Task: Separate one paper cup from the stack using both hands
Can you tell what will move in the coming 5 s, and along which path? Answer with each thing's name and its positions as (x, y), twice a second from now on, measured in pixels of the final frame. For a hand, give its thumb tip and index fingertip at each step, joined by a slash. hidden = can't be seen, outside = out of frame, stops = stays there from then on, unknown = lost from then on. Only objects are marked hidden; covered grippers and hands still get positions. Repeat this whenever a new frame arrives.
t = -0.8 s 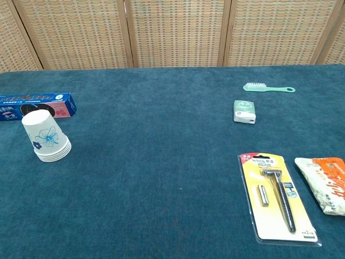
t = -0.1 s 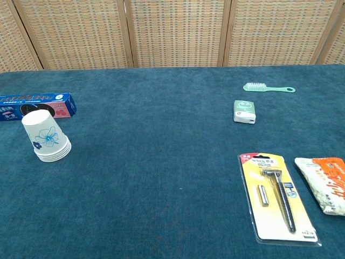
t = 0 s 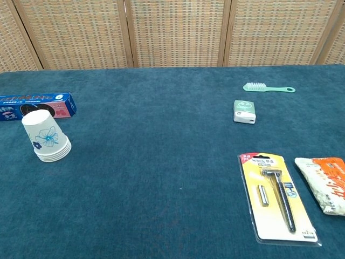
white paper cup with blue flowers: (46, 134) (46, 134) (46, 134) (47, 124) (76, 90) (164, 61) (216, 57) (227, 69) (228, 72) stops
white paper cup with green flower: (49, 138) (49, 138) (49, 138) (51, 128) (84, 94) (173, 62) (227, 57) (238, 69) (238, 71) (239, 71) (241, 70)
left robot hand: outside outside (35, 139)/(58, 107) (39, 130)/(50, 103) (63, 88)/(70, 67) (150, 55)/(147, 44) (205, 49)/(197, 42) (218, 61)/(209, 54) (218, 65)/(209, 59) (218, 67)/(209, 61) (218, 69)/(209, 63)
right robot hand: outside outside outside outside outside outside (323, 53)/(297, 5) (262, 67)/(240, 34) (260, 64)/(245, 46) (259, 62)/(249, 50) (260, 60)/(253, 52)

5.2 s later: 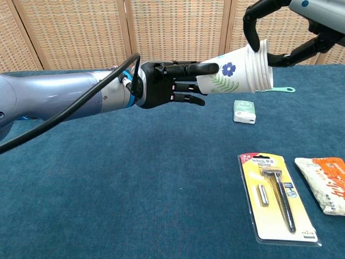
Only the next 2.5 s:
white paper cup with blue flowers: (229, 72) (189, 65) (117, 74) (56, 106) (48, 131) (49, 132)
white paper cup with green flower: (243, 69) (267, 70) (300, 83) (327, 114) (320, 127) (333, 145)
left robot hand: (218, 68)/(209, 63) (175, 62)/(168, 56) (105, 70)/(107, 56) (48, 107)/(60, 85) (37, 134)/(67, 99) (29, 118)/(58, 63)
right robot hand: (263, 59)/(256, 51) (295, 58)/(290, 50) (323, 73)/(316, 70) (342, 105)/(336, 104) (337, 115)/(289, 113) (322, 89)/(254, 62)

